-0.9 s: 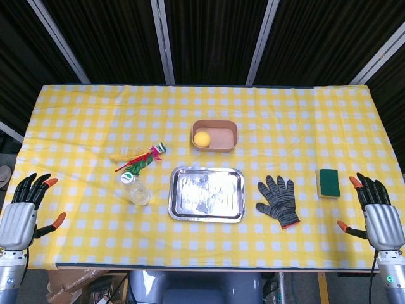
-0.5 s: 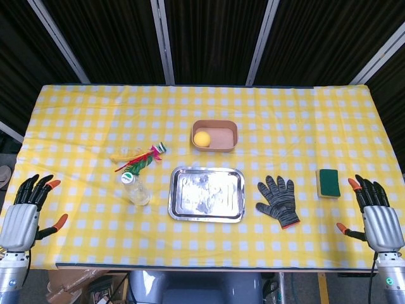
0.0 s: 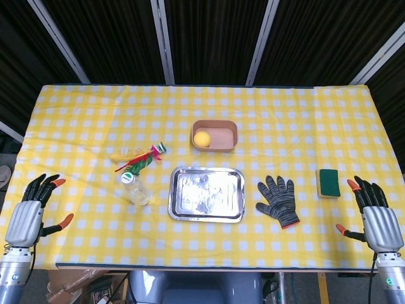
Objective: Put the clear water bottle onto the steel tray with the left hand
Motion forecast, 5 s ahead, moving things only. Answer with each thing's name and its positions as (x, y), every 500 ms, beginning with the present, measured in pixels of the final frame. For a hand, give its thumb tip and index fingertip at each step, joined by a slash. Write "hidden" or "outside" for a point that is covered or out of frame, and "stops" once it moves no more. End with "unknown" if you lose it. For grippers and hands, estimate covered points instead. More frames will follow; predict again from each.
clear water bottle: (136, 190) (136, 190) (136, 190) (135, 194) (158, 187) (159, 185) (154, 185) (154, 186) (144, 184) (181, 190) (172, 190)
left robot hand: (73, 214)/(65, 181) (118, 216)/(117, 182) (141, 207)/(139, 175) (146, 201)/(147, 186) (169, 197)/(171, 181) (171, 197)/(175, 177) (166, 198)/(169, 182) (168, 200)/(173, 181) (157, 196)/(162, 179) (193, 202)/(196, 187) (183, 201)/(186, 186)

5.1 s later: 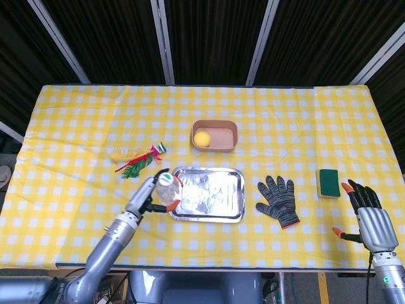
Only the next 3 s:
clear water bottle: (169, 189) (136, 189) (161, 192) (203, 188) (205, 189) (204, 193) (204, 193)
left robot hand: (179, 201)/(182, 186) (147, 198)/(150, 185) (171, 203)/(175, 187) (212, 199)/(211, 181) (215, 199)/(213, 179) (209, 212)/(208, 172) (159, 210)/(157, 166)

